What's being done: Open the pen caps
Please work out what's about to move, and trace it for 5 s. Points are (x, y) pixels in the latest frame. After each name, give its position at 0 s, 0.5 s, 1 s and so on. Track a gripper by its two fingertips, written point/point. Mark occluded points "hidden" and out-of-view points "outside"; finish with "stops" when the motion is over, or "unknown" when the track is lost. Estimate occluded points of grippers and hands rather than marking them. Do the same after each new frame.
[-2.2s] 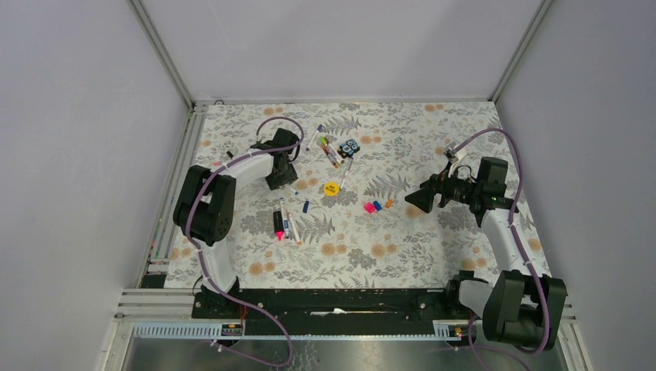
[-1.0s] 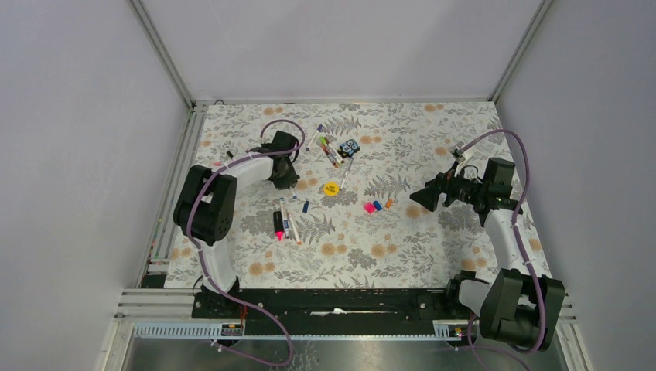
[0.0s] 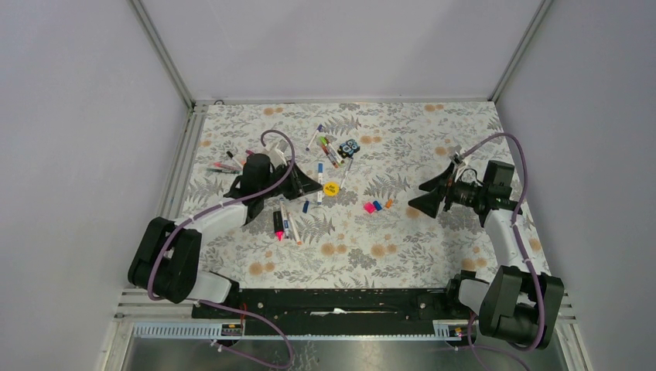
white marker body with blue tip: (320, 185) (349, 192) (370, 182) (373, 181) (374, 180) (375, 186) (377, 193) (377, 196) (377, 195) (378, 195) (383, 195)
blue marker cap: (320, 168) (351, 170) (369, 161) (372, 161) (374, 160) (374, 167) (374, 178) hidden hidden hidden hidden
robot's left gripper: (320, 187)/(322, 186) (349, 192)/(350, 192) (370, 183)/(371, 183) (372, 182)/(374, 182) (376, 181)/(377, 181) (366, 177)/(380, 180) (352, 170)/(363, 177) (369, 175)/(377, 181) (381, 181)/(383, 182) (380, 173)/(381, 173) (347, 98)/(348, 99)
robot's right gripper: (409, 201)/(419, 187) (387, 213)/(392, 196) (373, 193)/(376, 188) (370, 195)/(371, 193) (369, 193)/(369, 193) (371, 199)/(371, 198) (374, 213)/(373, 211) (374, 215)/(374, 213) (374, 215)/(374, 214) (373, 212)/(373, 211) (372, 224)/(371, 223)

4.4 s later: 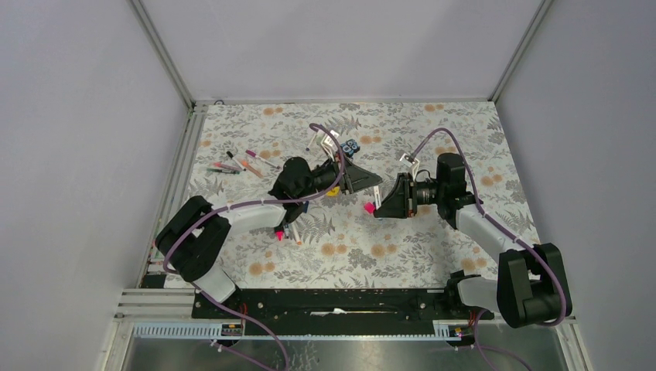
white marker body with blue tip: (377, 195) (383, 195) (391, 194) (400, 191) (404, 190) (404, 190) (404, 190) (404, 190) (399, 187) (389, 181) (375, 175)
blue marker cap: hidden hidden (321, 128) hidden hidden hidden hidden (314, 206) stops
robot's left gripper: (380, 176)/(381, 176) (349, 100)/(350, 101) (332, 132)/(333, 133) (317, 190)/(319, 190) (319, 208)/(322, 207) (314, 209)/(317, 208) (311, 206)/(315, 206) (311, 206)/(317, 206) (310, 199)/(318, 198) (294, 185)/(317, 183) (268, 182)/(295, 176)
robot's right gripper: (374, 214)/(373, 213) (372, 224)/(371, 223) (386, 211)/(386, 209) (396, 207)/(396, 206) (398, 206)/(399, 204) (399, 205)/(399, 204) (399, 205)/(400, 204) (399, 205)/(400, 204) (399, 205)/(400, 204) (398, 201)/(399, 200) (365, 187)/(367, 187)

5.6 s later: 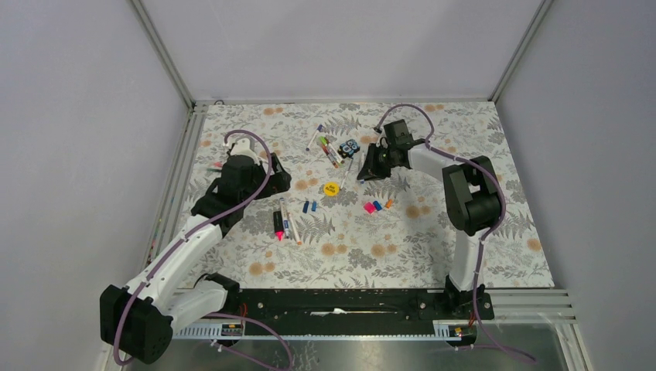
white marker body with purple tip: (313, 139) (313, 139) (313, 139) (313, 139) (313, 139) (313, 139) hidden (313, 139) (312, 139) (309, 141) (301, 148)
purple marker cap: (320, 128) (320, 128) (320, 128) (320, 128) (320, 128) (320, 128) (320, 128) hidden hidden hidden (307, 133)
robot's left gripper: (262, 183)/(289, 176) (262, 184)/(289, 177) (263, 180)/(289, 173) (270, 188)/(292, 179) (282, 196)/(302, 186) (278, 172)/(305, 167) (297, 143)/(316, 147) (305, 141)/(315, 143) (308, 144)/(314, 146) (309, 146)/(309, 146) (297, 150)/(297, 150)
robot's right gripper: (359, 178)/(361, 179) (357, 183)/(363, 185) (356, 178)/(372, 180) (395, 193)/(410, 183) (414, 201)/(431, 189) (415, 202)/(432, 189) (416, 204)/(433, 193) stops

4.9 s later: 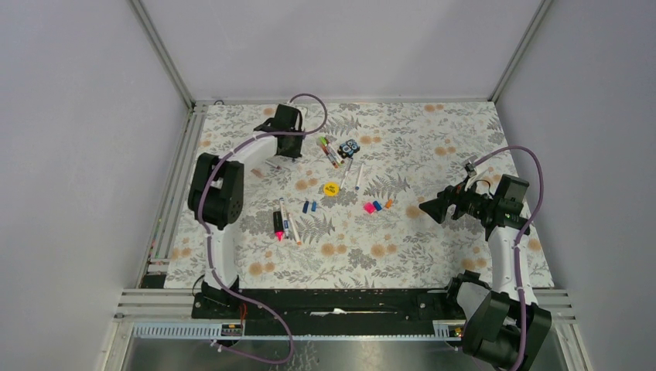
white marker body with purple tip: (298, 149) (312, 145) (346, 158) (375, 171) (391, 178) (395, 176) (394, 185) (394, 197) stops
purple marker cap: (304, 134) (315, 130) (349, 137) (377, 148) (394, 156) (397, 154) (395, 163) (392, 175) stops
robot's left gripper: (297, 154)/(298, 154) (310, 154)/(311, 154) (351, 174)/(351, 174) (375, 184)/(376, 184) (391, 190)/(392, 190) (395, 187)/(395, 187) (378, 186)/(395, 194) (371, 173)/(381, 178) (389, 182)/(394, 184) (398, 184)/(398, 184) (396, 176)/(397, 176)
robot's right gripper: (420, 204)/(437, 194) (419, 201)/(433, 193) (402, 185)/(408, 176) (399, 173)/(400, 169) (394, 173)/(394, 172) (389, 176)/(389, 176) (388, 184)/(388, 184) (388, 202)/(388, 202) stops

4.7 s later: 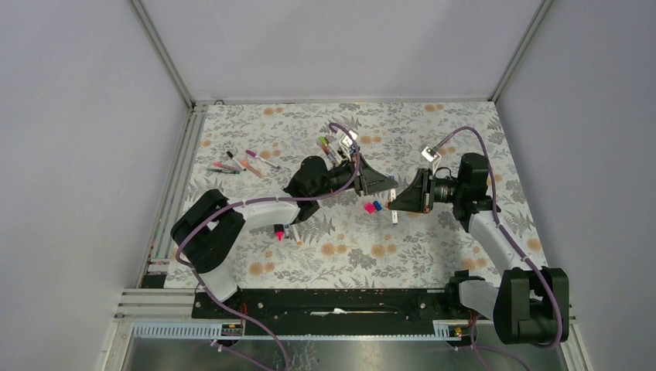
white marker body with purple tip: (394, 203) (393, 196) (391, 190) (388, 200) (389, 217) (394, 211) (400, 206) (403, 203) (403, 203) (403, 203) (397, 198)
purple marker cap: (392, 180) (393, 172) (392, 162) (373, 123) (343, 75) hidden hidden hidden hidden (323, 206) (323, 206)
robot's left gripper: (397, 182)/(397, 183) (397, 171)/(397, 172) (395, 165)/(396, 166) (357, 77)/(358, 78) (343, 107)/(344, 107) (320, 174)/(322, 173) (318, 199)/(320, 198) (323, 203)/(325, 203) (321, 207)/(326, 206) (319, 207)/(326, 207) (303, 187)/(329, 186)
robot's right gripper: (388, 205)/(388, 205) (387, 197)/(387, 197) (386, 192)/(386, 192) (380, 218)/(380, 218) (387, 215)/(387, 215) (397, 203)/(397, 203) (399, 204)/(399, 204) (399, 204)/(400, 204) (400, 204)/(400, 204) (400, 204)/(400, 204) (392, 195)/(392, 195)

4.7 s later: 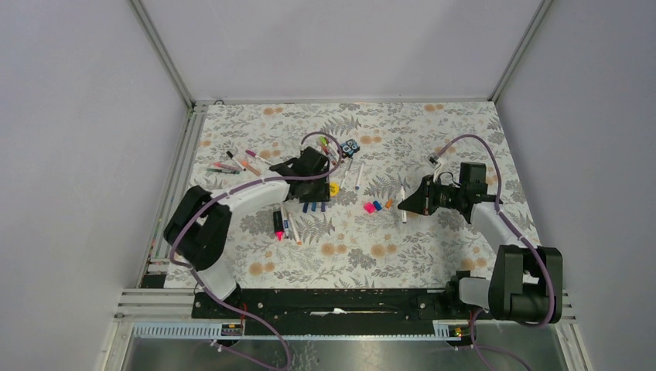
white marker body with purple tip: (403, 203) (391, 193) (379, 183) (372, 176) stops
robot's left gripper: (316, 199)/(329, 199) (284, 188)/(312, 184) (277, 184)/(304, 179) (277, 184)/(304, 179) (289, 186)/(313, 181) (301, 181)/(324, 172) (312, 168)/(327, 161) (316, 166)/(329, 160) (320, 164)/(332, 159) stops
robot's right gripper: (400, 205)/(400, 205) (382, 187)/(382, 187) (371, 173)/(371, 173) (370, 176)/(374, 177) (372, 171)/(382, 173) (393, 189)/(406, 181) (404, 188)/(416, 181) stops

